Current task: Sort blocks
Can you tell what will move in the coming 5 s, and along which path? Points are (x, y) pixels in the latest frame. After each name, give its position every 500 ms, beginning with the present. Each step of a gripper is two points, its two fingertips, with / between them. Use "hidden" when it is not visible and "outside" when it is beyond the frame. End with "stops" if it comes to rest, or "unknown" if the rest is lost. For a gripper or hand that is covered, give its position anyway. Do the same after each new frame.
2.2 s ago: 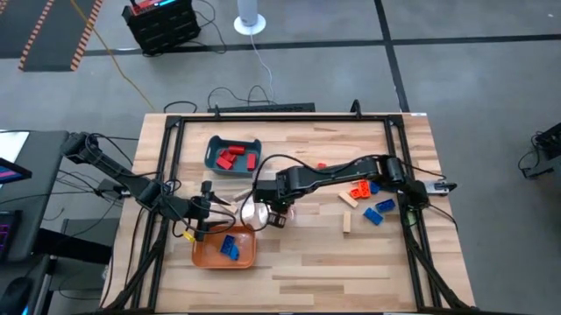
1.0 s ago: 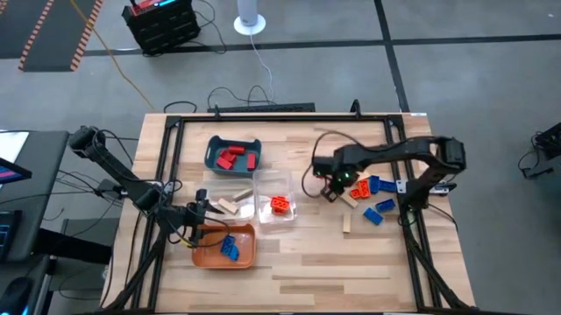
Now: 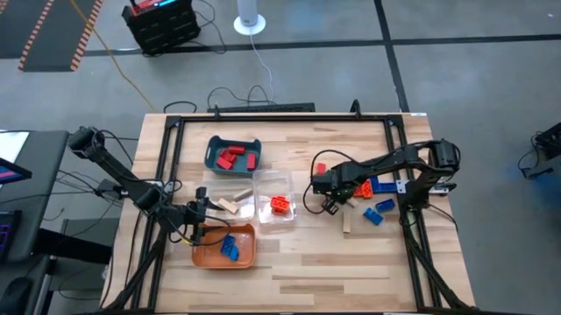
plain wooden block: (348, 199) hidden (256, 186) (240, 189) (227, 193) (223, 198) (229, 206) stops
robot's left gripper: (225, 211)/(223, 226) (225, 211)/(223, 227) (236, 194)/(236, 209) (240, 189)/(239, 205) (240, 190)/(240, 196) (220, 196)/(220, 201) (223, 202)/(224, 208) (228, 184)/(229, 194) (235, 189)/(235, 201) (234, 191)/(234, 203) (234, 199)/(233, 210)
robot's right gripper: (338, 198)/(340, 196) (292, 186)/(293, 185) (253, 189)/(254, 188) (228, 196)/(228, 195) (226, 195)/(226, 191) (266, 183)/(268, 170) (288, 180)/(291, 167) (336, 178)/(343, 168) (357, 171)/(366, 165) (353, 178)/(354, 169) (359, 183)/(358, 175)

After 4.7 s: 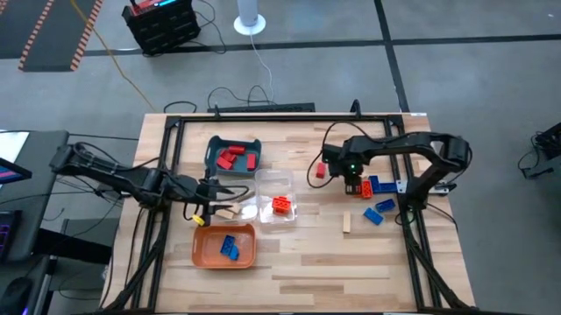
plain wooden block: (358, 177) hidden hidden hidden (266, 194) hidden hidden hidden hidden hidden hidden
robot's left gripper: (234, 194)/(233, 206) (236, 199)/(235, 210) (235, 201)/(233, 213) (235, 197)/(235, 209) (234, 188)/(235, 201) (233, 185)/(234, 198) (232, 186)/(233, 199) (225, 184)/(226, 197) stops
robot's right gripper: (353, 181)/(352, 172) (357, 183)/(355, 175) (347, 185)/(347, 184) (307, 175)/(307, 175) (265, 189)/(265, 189) (268, 196)/(269, 188) (261, 205)/(263, 193) (266, 201)/(268, 191) (264, 202)/(266, 194) (268, 195)/(268, 194) (269, 190)/(269, 189)

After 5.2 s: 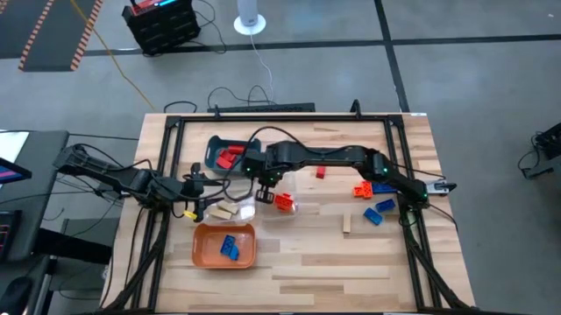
orange toy brick: (283, 199) (285, 200) (286, 200) (289, 199) (296, 197) (296, 197) (295, 196) (292, 193) stops
orange toy brick: (284, 205) (286, 205) (286, 205) (288, 204) (294, 202) (295, 202) (294, 201) (290, 198) stops
robot's right gripper: (264, 182)/(264, 182) (249, 192)/(249, 192) (264, 201)/(263, 194) (270, 206)/(267, 197) (277, 207)/(274, 199) (275, 199)/(272, 190) (286, 209)/(281, 201) (274, 197)/(269, 189) (278, 199)/(274, 191) (273, 198)/(275, 190) (269, 192)/(277, 183)

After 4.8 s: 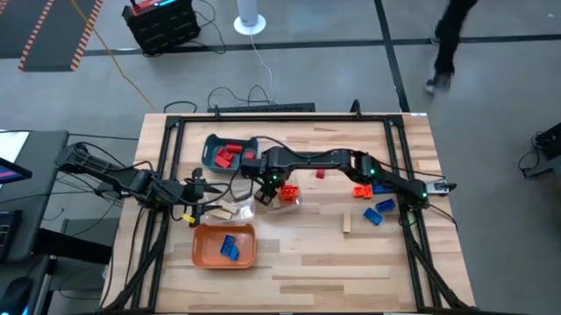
orange toy brick: (288, 195) (288, 196) (285, 195) (284, 196) (282, 194) (282, 195) (282, 194) (279, 195) stops
robot's right gripper: (272, 192)/(279, 183) (271, 201)/(279, 193) (268, 198)/(273, 192) (266, 196)/(268, 193) (261, 201)/(268, 189) (268, 197)/(271, 192) (265, 192)/(266, 190) (253, 182)/(253, 181) (229, 199)/(229, 198) (229, 204)/(231, 194) (277, 179)/(281, 168)

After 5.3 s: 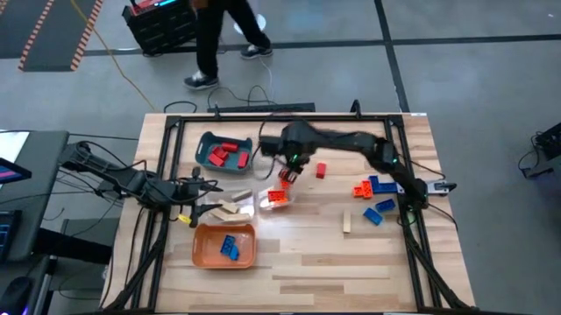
small orange toy brick: (358, 192) (358, 192) (358, 192) hidden hidden hidden hidden hidden (273, 186) stops
robot's left gripper: (223, 191)/(223, 205) (223, 202)/(222, 214) (223, 205)/(221, 217) (222, 206)/(221, 218) (222, 206)/(220, 219) (222, 197)/(223, 210) (222, 197)/(222, 210) (222, 200)/(221, 213) (219, 205)/(219, 217) stops
robot's right gripper: (300, 165)/(306, 156) (330, 165)/(338, 159) (353, 198)/(355, 187) (359, 196)/(359, 185) (353, 191)/(353, 188) (292, 181)/(293, 179) (274, 194)/(275, 187) (300, 174)/(305, 162) (340, 174)/(349, 168) (362, 187)/(372, 182) (351, 195)/(359, 192)

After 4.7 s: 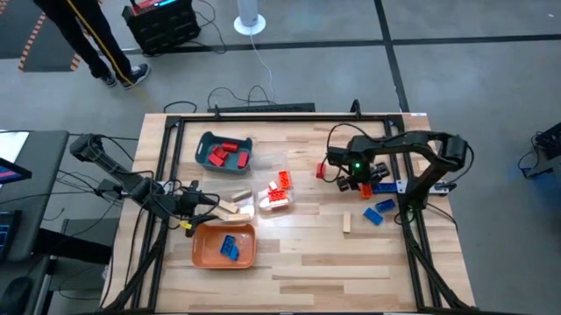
orange toy brick: (366, 190) (359, 192) (342, 186) (326, 179) (305, 181) (284, 186) (266, 188) (267, 184) (270, 177) (272, 174) hidden
robot's left gripper: (219, 205)/(218, 217) (219, 204)/(219, 216) (220, 204)/(219, 217) (220, 204)/(219, 216) (220, 203)/(219, 216) (220, 203)/(219, 215) (220, 203)/(219, 215) (220, 203)/(219, 215) (221, 193)/(222, 206) (220, 178)/(224, 192) (224, 178)/(226, 191)
robot's right gripper: (360, 190)/(370, 187) (350, 195)/(357, 192) (342, 194)/(344, 193) (324, 181)/(324, 181) (267, 190)/(267, 190) (263, 200)/(263, 200) (263, 199)/(263, 199) (262, 189)/(262, 189) (265, 188)/(265, 188) (268, 180)/(268, 180) (273, 188)/(273, 185)

